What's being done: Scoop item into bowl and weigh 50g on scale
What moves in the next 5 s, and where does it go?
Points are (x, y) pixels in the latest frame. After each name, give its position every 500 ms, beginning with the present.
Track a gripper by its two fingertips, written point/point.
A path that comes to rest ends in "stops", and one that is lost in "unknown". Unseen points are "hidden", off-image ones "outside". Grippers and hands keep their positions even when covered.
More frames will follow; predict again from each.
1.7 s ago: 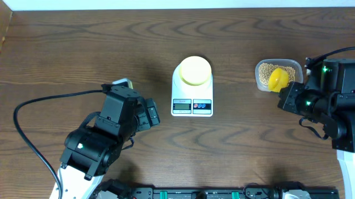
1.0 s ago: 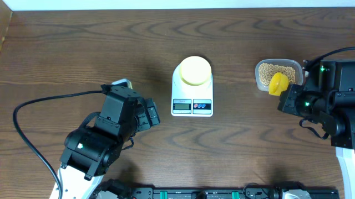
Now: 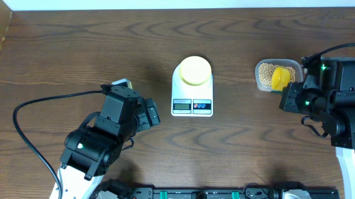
yellow measuring scoop: (280, 81) (287, 67) (292, 56) (289, 52) (285, 45) (278, 54) (275, 62) (277, 60) stops
robot's left gripper: (126, 113)/(155, 105) (126, 113)/(155, 105) (126, 113)/(155, 105) (134, 110)/(151, 105) (161, 104)/(162, 104) (180, 117)/(181, 118) (189, 122)/(189, 123) (195, 118)/(196, 118) (200, 110)/(201, 110) (191, 99)/(192, 99) (183, 111)/(184, 111)
robot's right gripper: (284, 90)/(284, 90) (291, 85)/(291, 85) (293, 67)/(293, 67) (294, 61)/(294, 61) (286, 55)/(286, 55) (280, 66)/(280, 66) (278, 70)/(278, 70) (280, 69)/(280, 69) stops

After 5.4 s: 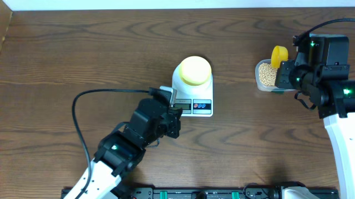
robot's left gripper: (181, 110)/(182, 110) (191, 108)/(192, 108) (197, 101)/(198, 101) (195, 106)/(196, 106) (193, 102)/(194, 102) (195, 105)/(196, 105) (197, 106)/(197, 107) (198, 104)/(198, 104) (200, 108)/(201, 108) (196, 105)/(196, 105) (195, 105)/(196, 105)

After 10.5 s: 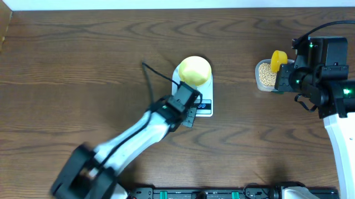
yellow measuring scoop: (279, 64) (274, 59) (269, 54) (265, 49) (263, 46) (262, 42) (259, 42) (260, 42) (269, 43) (274, 45) (273, 47)
robot's left gripper: (185, 109)/(186, 110) (155, 104)/(184, 112) (135, 121)/(165, 130) (133, 122)/(163, 130) (138, 115)/(168, 122) (139, 112)/(169, 119) (153, 116)/(181, 124) (178, 122)/(179, 123) (191, 113)/(192, 113) (196, 111)/(197, 111) (196, 105)/(197, 106)
robot's right gripper: (281, 73)/(281, 73) (276, 73)/(276, 73) (276, 59)/(276, 59) (270, 59)/(270, 59) (270, 56)/(270, 56) (270, 54)/(270, 54) (264, 52)/(264, 52) (268, 53)/(268, 53) (276, 53)/(276, 53) (277, 57)/(277, 57) (277, 57)/(277, 57)

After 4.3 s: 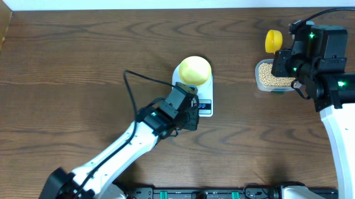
robot's left gripper: (195, 115)/(196, 115) (195, 107)/(196, 107) stops

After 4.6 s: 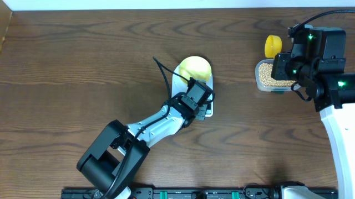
yellow measuring scoop: (273, 49) (273, 50) (273, 52) (273, 48) (271, 41) (269, 32) (267, 23) (264, 21) (258, 30) (251, 40) (251, 37)
robot's left gripper: (195, 105)/(196, 105) (195, 105)/(196, 106) (187, 112)/(187, 112) (165, 105)/(184, 109) (132, 113)/(163, 116) (133, 114)/(163, 118) (133, 114)/(163, 118) (143, 99)/(174, 99) (174, 102)/(196, 106) (189, 112)/(190, 112) (200, 100)/(200, 100)
robot's right gripper: (276, 59)/(276, 59) (276, 60)/(276, 60) (276, 61)/(276, 61) (276, 60)/(276, 60) (274, 42)/(274, 42) (269, 41)/(269, 41) (270, 33)/(270, 33) (270, 32)/(270, 32) (260, 42)/(260, 42) (256, 52)/(256, 52) (257, 45)/(257, 45)

